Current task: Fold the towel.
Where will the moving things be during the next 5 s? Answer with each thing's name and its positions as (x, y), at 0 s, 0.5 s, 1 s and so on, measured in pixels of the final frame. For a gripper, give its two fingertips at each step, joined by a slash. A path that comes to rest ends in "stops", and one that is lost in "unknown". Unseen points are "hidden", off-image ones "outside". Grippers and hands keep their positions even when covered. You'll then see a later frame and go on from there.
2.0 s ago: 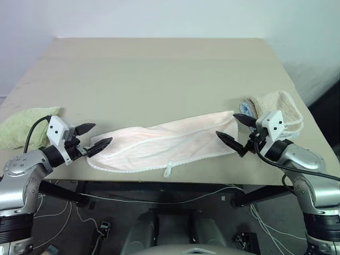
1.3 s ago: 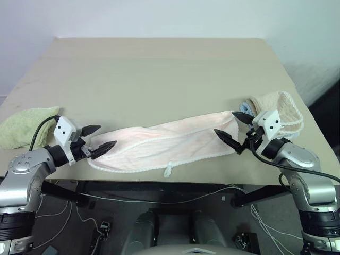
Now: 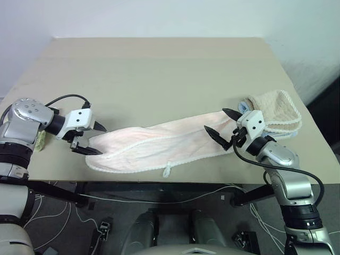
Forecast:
pink towel: (166, 143) (166, 143) (166, 143) (166, 144) (165, 145) (166, 143) (170, 140) (168, 137) (166, 128) (162, 130) (160, 131)
left gripper: (107, 131)/(103, 154) (115, 134)/(108, 155) (109, 142)/(100, 163) (105, 149)/(103, 157) (107, 150)/(106, 155) (106, 142)/(107, 147) (111, 127)/(112, 131) (104, 128)/(106, 132) (104, 97)/(106, 101) (104, 116)/(106, 122) (100, 115)/(105, 129)
right gripper: (222, 109)/(204, 125) (219, 99)/(202, 117) (214, 100)/(198, 117) (215, 104)/(199, 121) (216, 104)/(201, 121) (224, 105)/(210, 125) (225, 104)/(211, 125) (224, 107)/(209, 128) (221, 108)/(206, 129) (220, 109)/(205, 129) (218, 110)/(202, 129)

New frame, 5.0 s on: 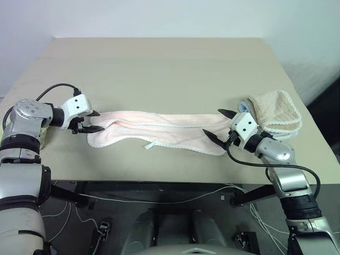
left gripper: (100, 115)/(105, 129) (104, 120)/(106, 134) (105, 120)/(108, 133) (102, 117)/(106, 125) (101, 127)/(106, 134) (105, 125)/(107, 137) (105, 124)/(108, 129) (103, 116)/(105, 119) (100, 105)/(103, 108) (101, 109)/(104, 112) (103, 109)/(106, 113)
right gripper: (218, 110)/(202, 129) (217, 110)/(201, 130) (214, 115)/(198, 134) (211, 117)/(194, 135) (210, 115)/(194, 134) (209, 114)/(193, 132) (208, 114)/(192, 133) (222, 107)/(207, 127) (240, 98)/(227, 120) (235, 103)/(228, 126) (221, 108)/(218, 130)

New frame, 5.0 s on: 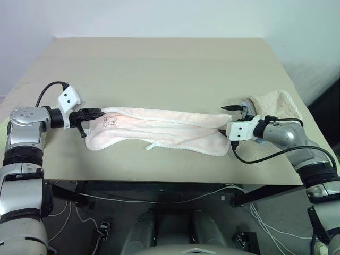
pink towel: (158, 130) (158, 130) (162, 124) (162, 119) (157, 123) (155, 130) (157, 127) stops
left gripper: (103, 109)/(106, 113) (103, 109)/(106, 113) (102, 99)/(105, 102) (90, 102)/(93, 105) (76, 124)/(80, 128) (78, 124)/(81, 128) (93, 109)/(96, 112) (97, 112)/(99, 114) (101, 108)/(103, 110) (83, 95)/(98, 109) (86, 92)/(101, 108)
right gripper: (221, 108)/(218, 130) (219, 118)/(222, 123) (234, 94)/(235, 97) (238, 102)/(239, 106) (238, 133)/(238, 137) (234, 137)/(234, 142) (228, 116)/(227, 121) (221, 119)/(220, 123) (221, 116)/(220, 120) (248, 91)/(236, 113) (233, 125)/(227, 123)

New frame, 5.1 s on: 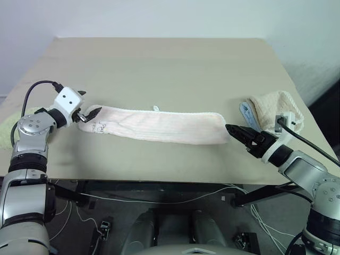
pink towel: (156, 126) (156, 126) (153, 126) (152, 126) (165, 125) (170, 125) (161, 126) stops
left gripper: (86, 92)/(102, 107) (93, 85)/(109, 99) (119, 102)/(129, 119) (137, 117)/(143, 136) (141, 122)/(146, 142) (143, 123)/(148, 142) (144, 124)/(151, 142) (143, 125)/(150, 143) (139, 126)/(147, 142) (123, 130)/(136, 135) (102, 140)/(116, 132)
right gripper: (229, 132)/(225, 125) (228, 148)/(221, 136) (223, 145)/(218, 132) (216, 139)/(212, 126) (228, 130)/(227, 126) (217, 131)/(215, 128) (183, 131)/(180, 131) (185, 122)/(176, 129) (191, 114)/(184, 120) (184, 121)/(182, 122) (191, 103)/(190, 106)

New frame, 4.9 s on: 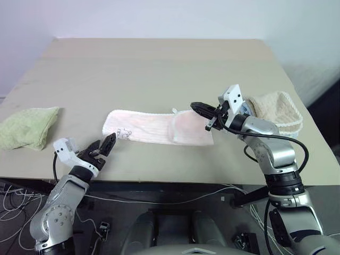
pink towel: (159, 127) (165, 128) (168, 128) (161, 126) (146, 121) (167, 120) (169, 124) stops
left gripper: (100, 140)/(115, 133) (109, 137)/(117, 126) (123, 127)/(129, 118) (123, 124)/(125, 120) (113, 111)/(115, 108) (171, 113)/(173, 112) (178, 129)/(182, 133) (168, 116)/(179, 125) (157, 108)/(165, 113) (158, 117)/(161, 118) (154, 121)/(157, 120)
right gripper: (192, 103)/(190, 105) (190, 105)/(189, 107) (189, 113)/(188, 115) (193, 120)/(192, 122) (203, 121)/(202, 123) (209, 118)/(207, 120) (214, 117)/(212, 119) (212, 112)/(211, 114) (197, 109)/(195, 111) (177, 118)/(176, 120) (183, 120)/(181, 123)

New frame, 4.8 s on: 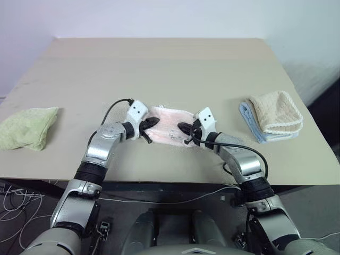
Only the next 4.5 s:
pink towel: (171, 126) (171, 126) (172, 125) (175, 126) (177, 125) (136, 100) (62, 88) (36, 105) (36, 107) (37, 108)
left gripper: (158, 118)/(160, 120) (149, 124)/(153, 122) (143, 130)/(150, 123) (156, 133)/(164, 126) (162, 131)/(167, 127) (127, 104)/(129, 100) (57, 88)/(58, 84) (33, 108)/(34, 103) (32, 119)/(32, 109) (21, 123)/(22, 111)
right gripper: (179, 123)/(177, 125) (189, 116)/(187, 118) (197, 110)/(195, 113) (197, 110)/(195, 112) (198, 110)/(196, 112) (204, 107)/(202, 109) (209, 103)/(207, 105) (208, 104)/(206, 106) (208, 106)/(207, 108) (208, 108)/(207, 110)

